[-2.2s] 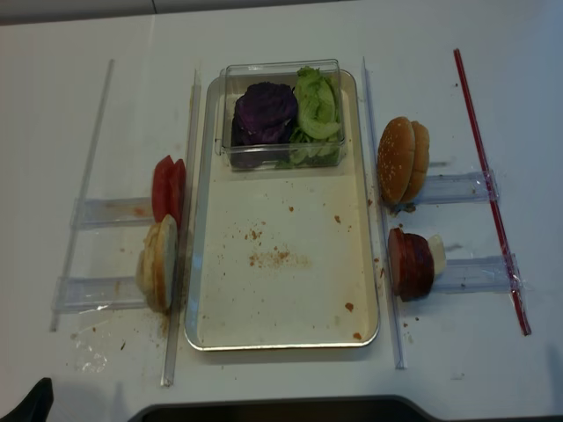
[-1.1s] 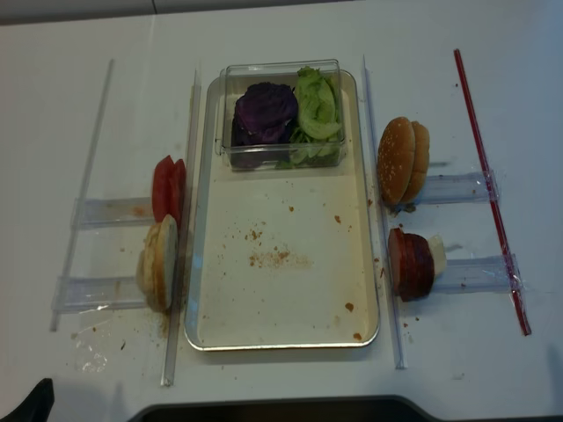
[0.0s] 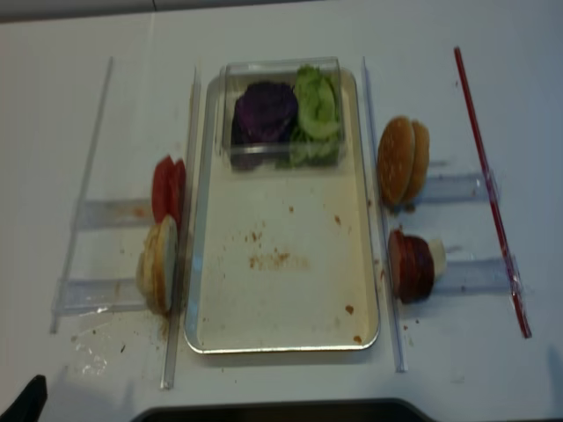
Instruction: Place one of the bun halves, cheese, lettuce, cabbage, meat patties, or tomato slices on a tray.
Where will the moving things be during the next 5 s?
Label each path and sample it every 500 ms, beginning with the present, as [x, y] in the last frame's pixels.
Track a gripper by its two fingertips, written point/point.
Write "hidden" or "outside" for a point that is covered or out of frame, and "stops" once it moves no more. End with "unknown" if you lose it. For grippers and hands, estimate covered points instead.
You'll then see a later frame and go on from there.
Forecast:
black robot gripper: [41, 376]/[0, 367] [77, 351]/[4, 326] [147, 292]/[86, 256] [175, 256]/[130, 229] [187, 243]/[157, 226] [190, 247]/[163, 240] [187, 253]/[161, 250] [177, 259]/[155, 255] [171, 258]/[154, 255] stops

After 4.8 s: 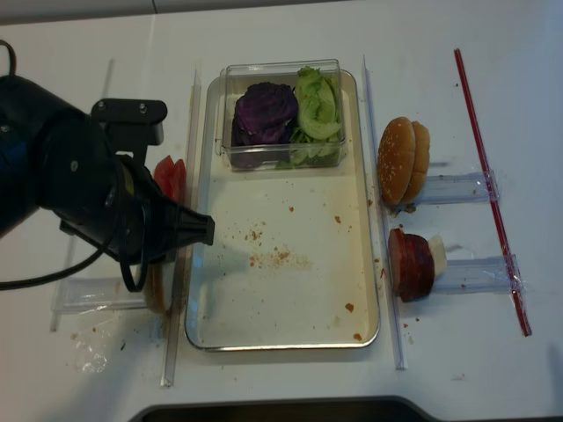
plain bottom bun half: [164, 263] [164, 263] [174, 256] [222, 245] [255, 230] [275, 221] [275, 215] [284, 235] [287, 232] [288, 235] [288, 239]
black robot gripper: [170, 258]/[155, 256] [170, 256]/[155, 255] [180, 248]/[165, 247] [221, 237]/[205, 239] [252, 223]/[233, 227] [271, 214]/[253, 220] [270, 200]/[252, 213] [277, 219]/[260, 229] [281, 217]/[263, 227] [280, 221]/[263, 230] [282, 224]/[260, 235]

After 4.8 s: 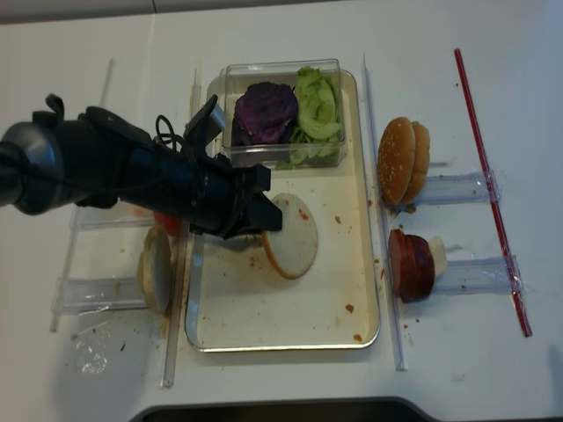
black robot gripper: [281, 222]/[264, 232] [284, 227]/[256, 238] [287, 230]/[249, 243] [283, 226]/[247, 238] [275, 221]/[239, 228] [251, 215]/[214, 210] [200, 205]/[167, 195] [130, 188]/[101, 179] [64, 154]/[33, 159] [20, 138]/[4, 154] [8, 221]/[0, 218]

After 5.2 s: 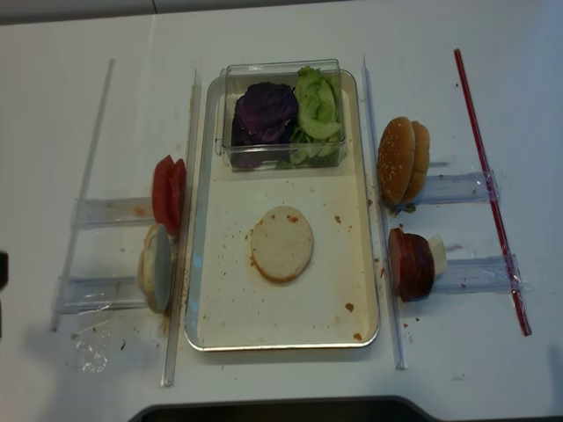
black robot gripper: [5, 264]/[0, 251] [31, 336]/[0, 322] [37, 376]/[0, 366] [37, 381]/[0, 373] [43, 383]/[0, 376] [38, 381]/[0, 374] stops

